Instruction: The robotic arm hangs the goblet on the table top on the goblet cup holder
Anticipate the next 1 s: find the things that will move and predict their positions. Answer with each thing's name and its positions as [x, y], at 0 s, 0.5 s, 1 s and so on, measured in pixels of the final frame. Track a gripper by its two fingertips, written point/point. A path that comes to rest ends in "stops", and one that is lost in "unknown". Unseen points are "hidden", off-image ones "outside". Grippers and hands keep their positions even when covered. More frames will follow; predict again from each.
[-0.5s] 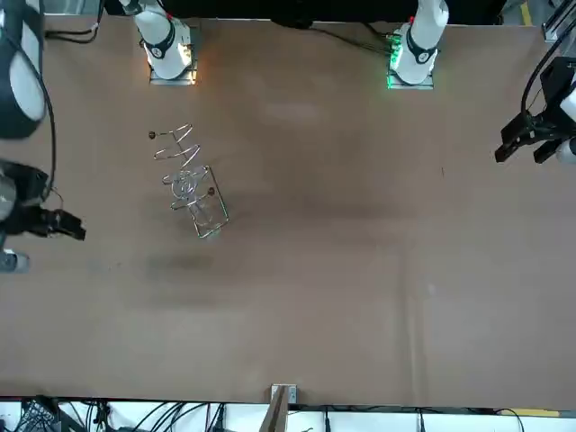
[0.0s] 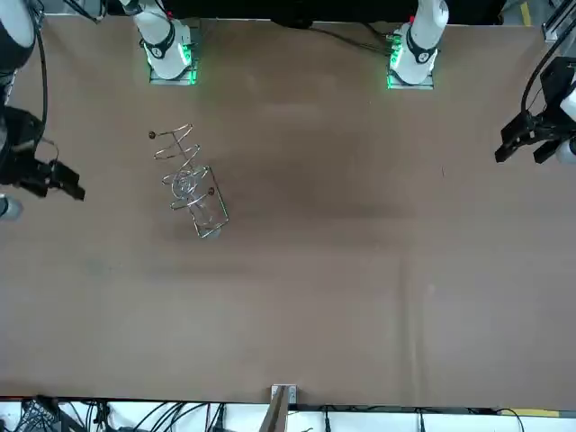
left gripper: [84, 201]/[85, 192] [87, 185]/[89, 175] [87, 180]/[90, 171]

